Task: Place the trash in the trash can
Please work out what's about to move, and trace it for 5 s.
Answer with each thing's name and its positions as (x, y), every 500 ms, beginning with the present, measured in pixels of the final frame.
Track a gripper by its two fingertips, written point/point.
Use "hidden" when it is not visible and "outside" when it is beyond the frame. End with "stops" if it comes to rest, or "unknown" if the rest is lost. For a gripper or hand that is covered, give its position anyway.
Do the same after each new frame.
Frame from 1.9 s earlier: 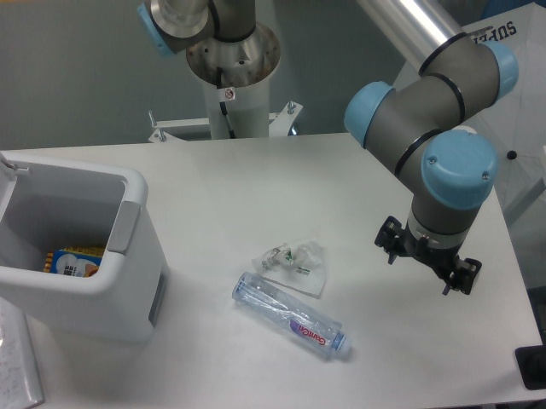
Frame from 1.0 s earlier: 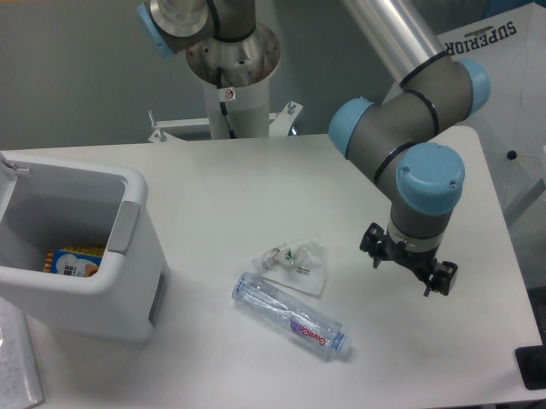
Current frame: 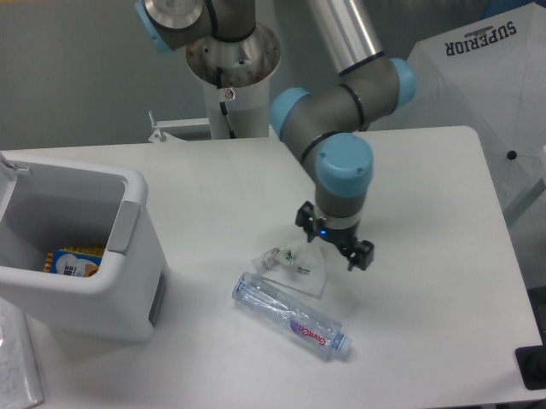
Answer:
crumpled white plastic wrapper: (293, 267) (293, 267) (293, 268) (293, 267) (278, 254) (244, 240) (189, 228) (113, 228) (99, 237) hidden hidden
gripper: (349, 264)/(311, 239) (315, 273)/(281, 246) (287, 260)/(280, 254) (286, 258)/(286, 258) (281, 247)/(281, 247) (242, 217)/(242, 217) (181, 209)/(181, 209) (72, 199)/(72, 199) (37, 196)/(36, 195) (64, 217)/(15, 171) (123, 222)/(63, 182)

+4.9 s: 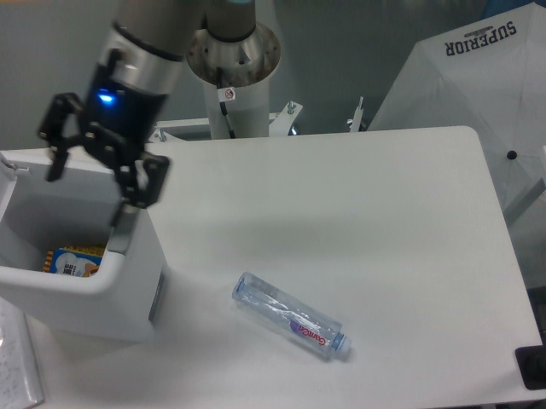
clear plastic water bottle: (290, 315) (290, 315) (290, 315) (290, 315) (290, 315) (290, 315) (290, 315) (290, 315) (291, 319) (291, 323) (292, 330)
gripper: (104, 221)/(47, 179) (274, 258)/(210, 235) (339, 280)/(283, 275) (349, 304)/(302, 316) (355, 315)/(313, 340) (368, 322)/(330, 354) (341, 313)/(307, 347) (336, 305)/(304, 340) (337, 310)/(307, 346) (340, 328)/(320, 353) (344, 346)/(332, 361)

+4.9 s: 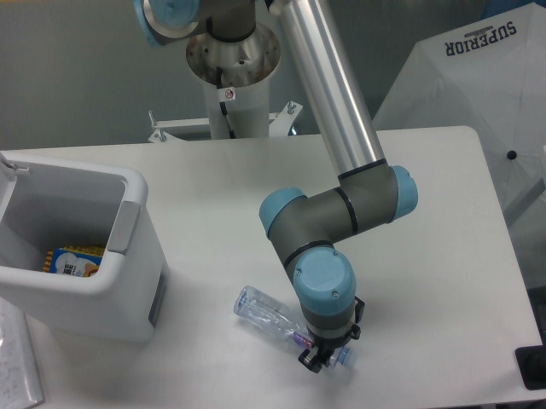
clear plastic water bottle: (292, 327) (294, 340) (296, 354) (227, 323) (107, 262) (40, 241) (31, 241) (33, 237) (43, 235) (97, 245) (96, 266)
gripper: (341, 339)/(328, 355) (359, 365)/(345, 380) (364, 397)/outside (299, 369)/(266, 371) (118, 298)/(80, 292) (39, 278)/(7, 269) (25, 280)/outside (11, 280)/outside (15, 271)/outside (28, 263)/outside (130, 268)/(53, 241)

